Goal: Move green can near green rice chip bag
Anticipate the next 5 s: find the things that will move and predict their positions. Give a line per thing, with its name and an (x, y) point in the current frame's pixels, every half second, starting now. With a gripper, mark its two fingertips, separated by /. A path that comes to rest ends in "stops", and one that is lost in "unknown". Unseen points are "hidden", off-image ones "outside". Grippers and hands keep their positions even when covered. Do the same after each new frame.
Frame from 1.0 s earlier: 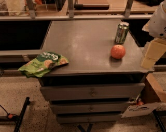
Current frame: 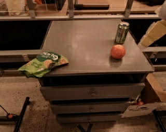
green can: (122, 33) (122, 33) (122, 33) (122, 33) (122, 33) (122, 32) (121, 31) (120, 29) (112, 29) (99, 33) (87, 39)
robot gripper with yellow fingers: (140, 47)/(156, 12) (134, 32)/(153, 7) (125, 27)/(135, 16) (121, 29)/(129, 19) (117, 30)/(123, 23) (113, 31)/(118, 25) (113, 29)/(117, 22) (113, 27)/(116, 20) (106, 28)/(109, 20) (93, 33)/(96, 24) (82, 39)/(85, 29)

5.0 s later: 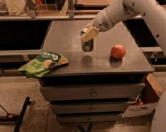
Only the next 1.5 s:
green can: (87, 39) (80, 45) (76, 50) (75, 53)
robot gripper with yellow fingers: (82, 39)/(85, 29) (74, 46)/(76, 34) (71, 54)/(71, 35) (71, 60)/(69, 35)

